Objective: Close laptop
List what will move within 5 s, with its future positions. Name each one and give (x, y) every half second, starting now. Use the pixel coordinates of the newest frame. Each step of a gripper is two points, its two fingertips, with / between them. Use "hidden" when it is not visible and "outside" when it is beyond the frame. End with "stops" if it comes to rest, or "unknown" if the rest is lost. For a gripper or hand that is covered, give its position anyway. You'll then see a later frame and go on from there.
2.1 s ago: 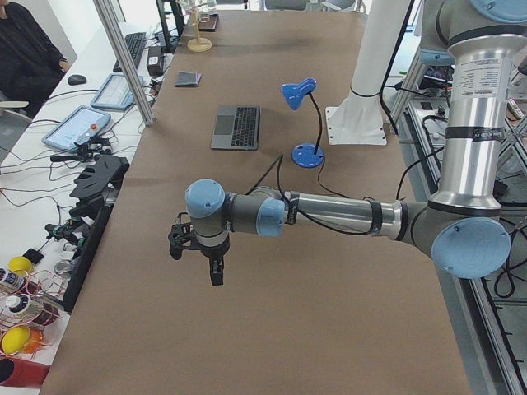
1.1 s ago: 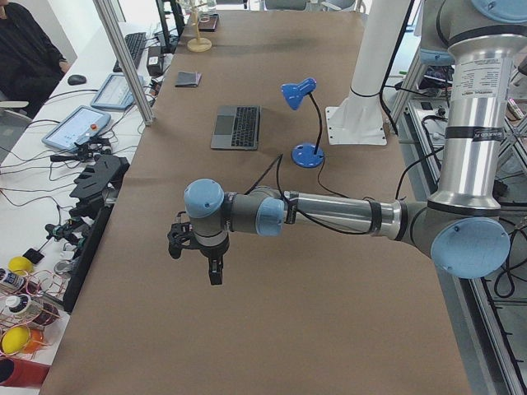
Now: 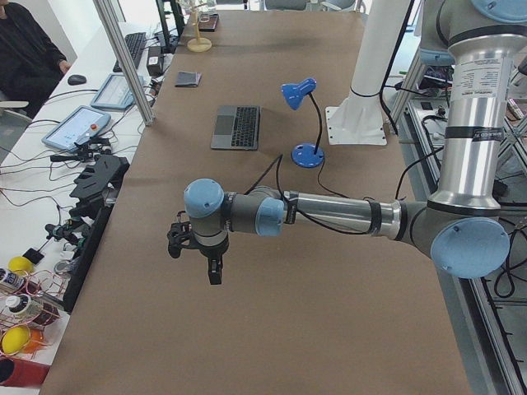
robot's left gripper: (218, 279)/(219, 251) (218, 279)/(219, 251) (218, 278)/(219, 250) (214, 274)/(215, 245) (201, 245)/(203, 218) (204, 198)/(204, 174) (217, 159)/(215, 138) (234, 137)/(231, 117) (252, 115)/(249, 106) (261, 104)/(261, 104) (269, 107)/(269, 107)
robot's right gripper: (247, 10)/(247, 4) (247, 10)/(247, 4) (247, 10)/(247, 4) (246, 10)/(246, 4) (241, 12)/(240, 6) (231, 21)/(231, 15) (233, 31)/(233, 26) (240, 41)/(242, 37) (257, 46)/(258, 45) (272, 53)/(272, 53) (279, 64)/(279, 64)

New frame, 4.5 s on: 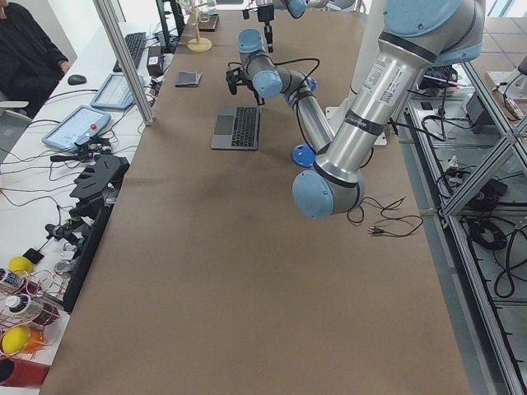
robot's left gripper: (261, 104)/(261, 104) (269, 107)/(269, 107) (274, 108)/(274, 108) (272, 113)/(272, 113) (271, 114)/(271, 114) (267, 112)/(267, 112) (258, 112)/(258, 112) (245, 116)/(245, 116) (236, 121)/(236, 121) (228, 127)/(228, 127) (224, 135)/(224, 135)
robot's right gripper: (271, 53)/(271, 53) (279, 64)/(279, 64) (280, 71)/(280, 71) (275, 78)/(275, 78) (271, 81)/(271, 81) (266, 81)/(266, 81) (257, 81)/(257, 81) (248, 87)/(248, 87) (240, 94)/(240, 94) (228, 104)/(228, 104) (225, 109)/(225, 109)

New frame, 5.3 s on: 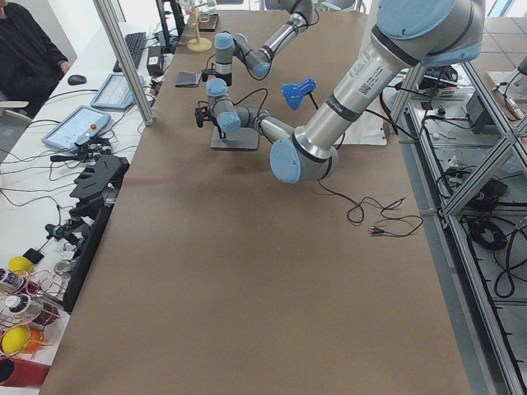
robot's left gripper: (224, 138)/(224, 138) (224, 139)/(224, 139) (225, 139)/(225, 139) (221, 128)/(221, 128) (216, 132)/(215, 126) (191, 153)/(188, 132) (192, 214)/(194, 189) (207, 272)/(208, 244) (208, 286)/(210, 256) stops
robot's right gripper: (224, 110)/(224, 110) (222, 108)/(222, 108) (220, 105)/(220, 105) (215, 93)/(215, 93) (215, 67)/(217, 65) (218, 40)/(219, 34) (235, 22)/(233, 15) (246, 18)/(245, 10) stops

